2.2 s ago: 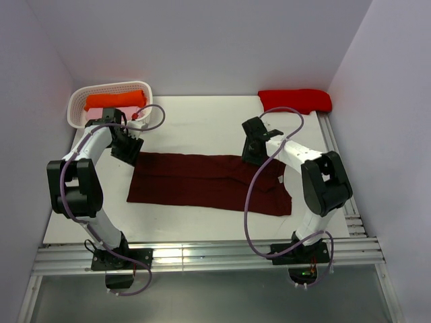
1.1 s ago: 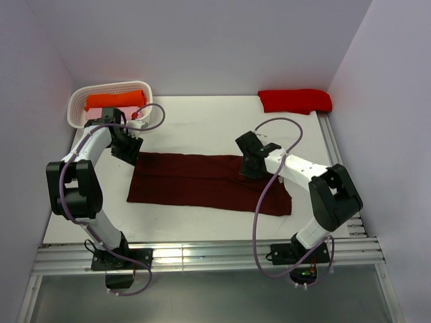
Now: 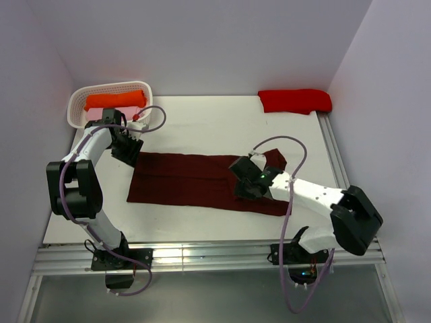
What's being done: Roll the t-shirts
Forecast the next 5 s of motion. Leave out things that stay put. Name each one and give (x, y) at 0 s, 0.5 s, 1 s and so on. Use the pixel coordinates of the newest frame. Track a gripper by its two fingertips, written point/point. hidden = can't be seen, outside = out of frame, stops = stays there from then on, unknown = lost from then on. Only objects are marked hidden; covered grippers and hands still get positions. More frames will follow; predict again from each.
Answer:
maroon t-shirt: (212, 182) (212, 182) (212, 182) (212, 181) (219, 180) (234, 179) (242, 180) stops
robot's left gripper: (129, 163)/(136, 166) (128, 163)/(136, 168) (131, 162)/(139, 167) (133, 164)/(140, 169) (134, 165)/(141, 169) (135, 167)/(142, 171) (144, 161)/(151, 164) (160, 159)/(166, 160) (163, 158)/(169, 158) (167, 158)/(173, 158) (168, 158)/(173, 158)
robot's right gripper: (236, 192)/(243, 194) (269, 170)/(284, 179) (272, 180)/(289, 188) (278, 185)/(278, 186) (282, 181)/(282, 181) (306, 180)/(307, 181) (300, 165)/(312, 174) (196, 169)/(207, 172) (155, 186)/(166, 187) (156, 195)/(166, 196) (159, 199)/(164, 199)

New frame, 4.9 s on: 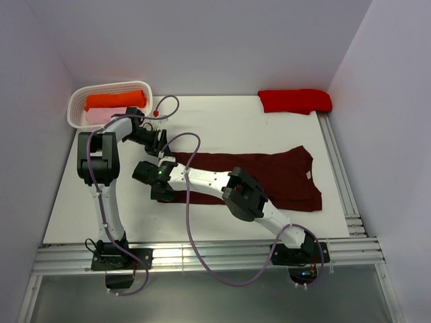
robot's left gripper: (168, 158)/(173, 158) (168, 159)/(168, 159) (159, 162)/(159, 162) (157, 160)/(157, 160) (162, 157)/(162, 157) (167, 155)/(167, 155) (169, 155)/(172, 156) (170, 142)/(178, 147) (162, 147)/(164, 148) (162, 161)/(162, 161) (170, 167)/(170, 167)
robot's right gripper: (159, 199)/(164, 200) (161, 200)/(161, 200) (156, 205)/(156, 205) (157, 200)/(157, 200) (164, 202)/(164, 202) (168, 202)/(168, 202) (170, 203)/(170, 203) (172, 204)/(172, 204) stops

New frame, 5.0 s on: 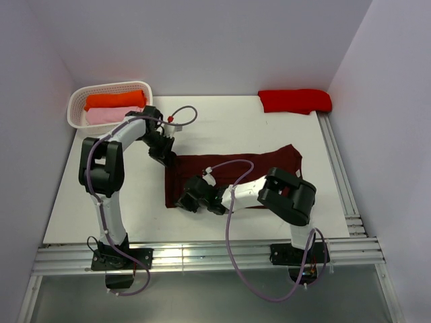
maroon t-shirt: (239, 180) (239, 180) (239, 180) (239, 180) (239, 180) (238, 180) (234, 181) (230, 181) stops
robot's left gripper: (170, 167)/(170, 167) (174, 168)/(174, 168) (176, 164)/(177, 164) (162, 145)/(169, 147) (166, 158)/(173, 158) (167, 161)/(172, 161) (170, 162)/(170, 162) (160, 160)/(160, 160) (157, 160)/(157, 160) (158, 157)/(160, 158) (161, 152)/(167, 154)
robot's right gripper: (175, 202)/(175, 202) (174, 195)/(179, 199) (161, 177)/(167, 180) (164, 185)/(171, 185) (163, 193)/(173, 192) (165, 200)/(175, 200) (170, 202)/(170, 202) (158, 205)/(158, 205) (158, 204)/(158, 204) (162, 203)/(162, 203) (166, 203)/(166, 203)

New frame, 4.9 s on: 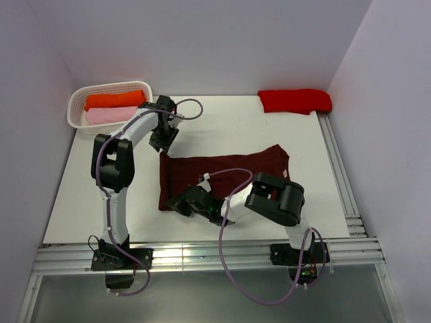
robot's left gripper: (160, 152)/(166, 155) (169, 148)/(176, 151) (161, 150)/(169, 151) (164, 162)/(171, 164) (163, 161)/(170, 163) (164, 163)/(168, 164) (168, 164)/(169, 164) (169, 164)/(170, 164) stops
robot's right gripper: (166, 203)/(166, 203) (169, 205)/(169, 205) (171, 206)/(171, 206) (171, 205)/(171, 205) (173, 204)/(173, 204) (173, 204)/(173, 204) (176, 205)/(176, 205) (174, 204)/(180, 206) (171, 199)/(179, 201) (163, 187)/(172, 188) (164, 188)/(175, 188)

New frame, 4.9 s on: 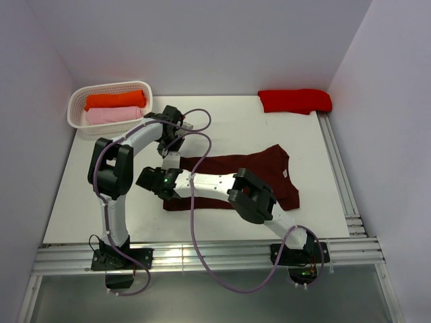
robot's left gripper: (172, 162)/(173, 163) (172, 162)/(173, 163) (171, 163)/(175, 164) (174, 149)/(183, 153) (164, 149)/(173, 151) (168, 169)/(176, 170) (176, 167)/(182, 168) (179, 166)/(179, 166) stops
robot's right gripper: (164, 187)/(174, 188) (162, 199)/(174, 199) (170, 202)/(174, 202) (173, 203)/(174, 203) (175, 203)/(176, 204) (176, 204)/(177, 204) (177, 204)/(177, 204) (174, 198)/(181, 205) (167, 196)/(179, 200) (175, 185)/(187, 186) (172, 181)/(184, 181)

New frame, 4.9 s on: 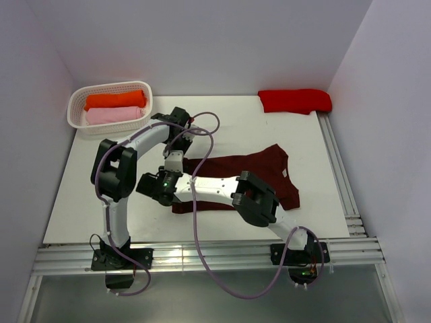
robot's left gripper: (179, 165)/(179, 165) (178, 166)/(180, 167) (179, 158)/(188, 163) (175, 162)/(184, 164) (182, 171)/(188, 172) (182, 171)/(182, 171) (180, 171)/(181, 171) (179, 169)/(180, 169) (179, 170)/(180, 170) (176, 171)/(178, 171) (170, 163)/(180, 165)
robot's right gripper: (173, 181)/(185, 181) (178, 185)/(181, 185) (188, 187)/(188, 187) (190, 186)/(190, 186) (189, 185)/(189, 186) (186, 182)/(194, 187) (174, 178)/(181, 179) (173, 193)/(184, 193) (177, 199)/(184, 199) (179, 202)/(181, 202) (175, 204)/(176, 204)

